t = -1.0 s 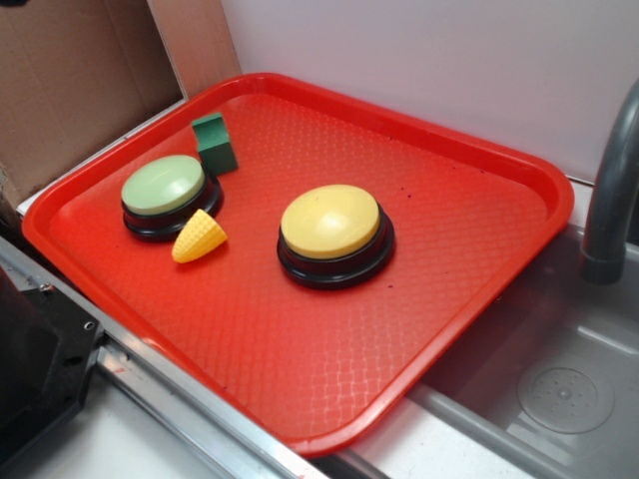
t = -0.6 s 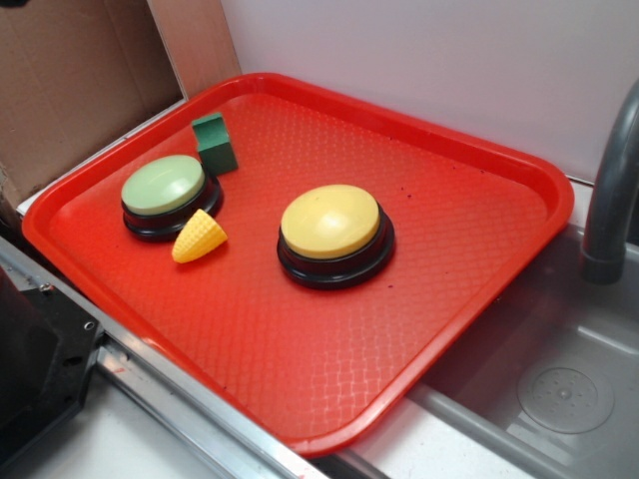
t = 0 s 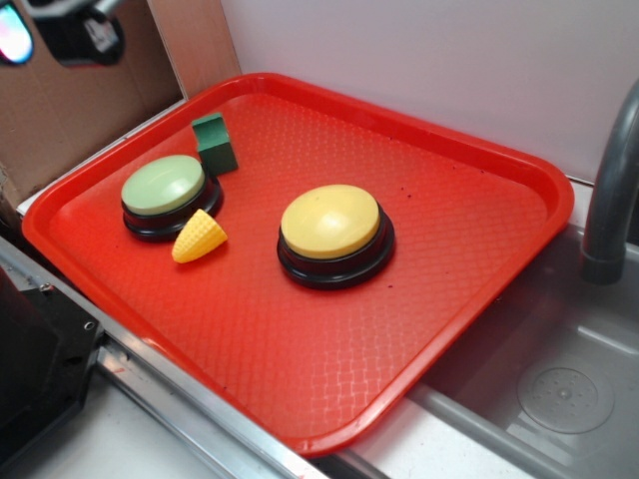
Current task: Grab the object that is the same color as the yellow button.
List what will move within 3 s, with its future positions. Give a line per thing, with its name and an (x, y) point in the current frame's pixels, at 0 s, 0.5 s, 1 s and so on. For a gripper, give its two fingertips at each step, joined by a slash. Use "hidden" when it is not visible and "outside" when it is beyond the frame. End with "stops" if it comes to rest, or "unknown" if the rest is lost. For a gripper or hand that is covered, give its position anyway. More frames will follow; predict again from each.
robot's right gripper: (34, 62)/(109, 59) (104, 154)/(186, 123) (149, 206)/(221, 169) (167, 238)/(238, 206) (170, 259)/(241, 229) (179, 260)/(247, 232) (179, 253)/(242, 228)

